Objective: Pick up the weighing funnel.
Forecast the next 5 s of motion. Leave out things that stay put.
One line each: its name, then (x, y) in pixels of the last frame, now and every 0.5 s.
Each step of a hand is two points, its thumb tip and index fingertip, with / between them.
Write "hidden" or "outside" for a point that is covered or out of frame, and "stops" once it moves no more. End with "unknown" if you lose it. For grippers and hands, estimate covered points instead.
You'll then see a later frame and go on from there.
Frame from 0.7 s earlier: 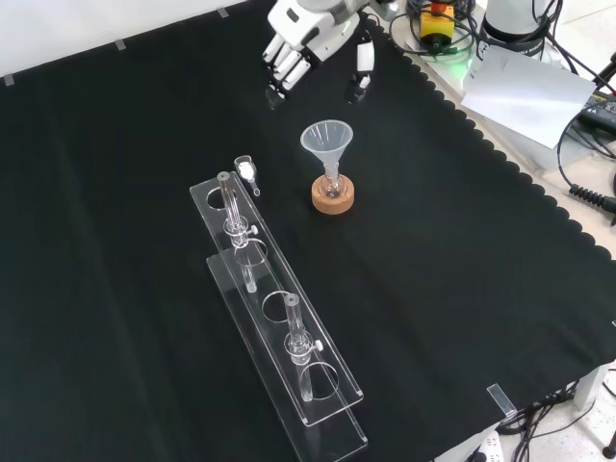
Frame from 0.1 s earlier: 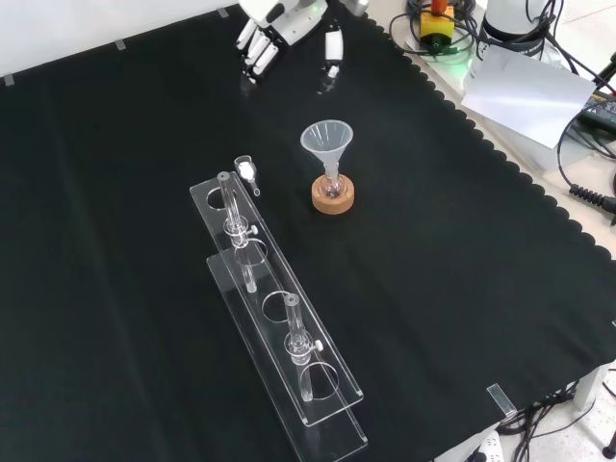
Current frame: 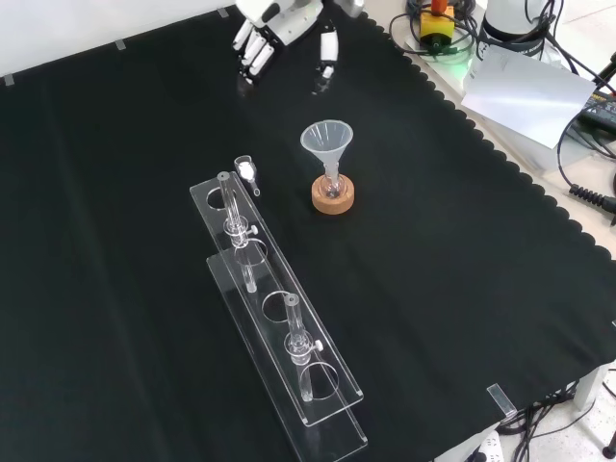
white robot hand: (315, 92)/(242, 91) (299, 108)/(232, 110) (284, 124)/(222, 128) (271, 140)/(214, 145) (274, 149)/(217, 155) (276, 157)/(220, 163) (276, 161)/(220, 168) (272, 165)/(218, 170) (269, 167)/(217, 172) stops

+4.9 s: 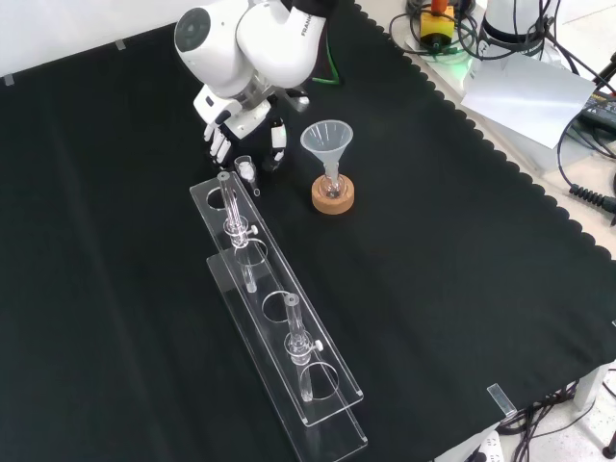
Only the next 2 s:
glass weighing funnel with white powder: (247, 173) (248, 172) (248, 171) (246, 166) (244, 148)
white robot hand: (267, 169)/(219, 173) (264, 170)/(225, 173) (262, 170)/(231, 173) (260, 164)/(231, 167) (258, 145)/(228, 148)

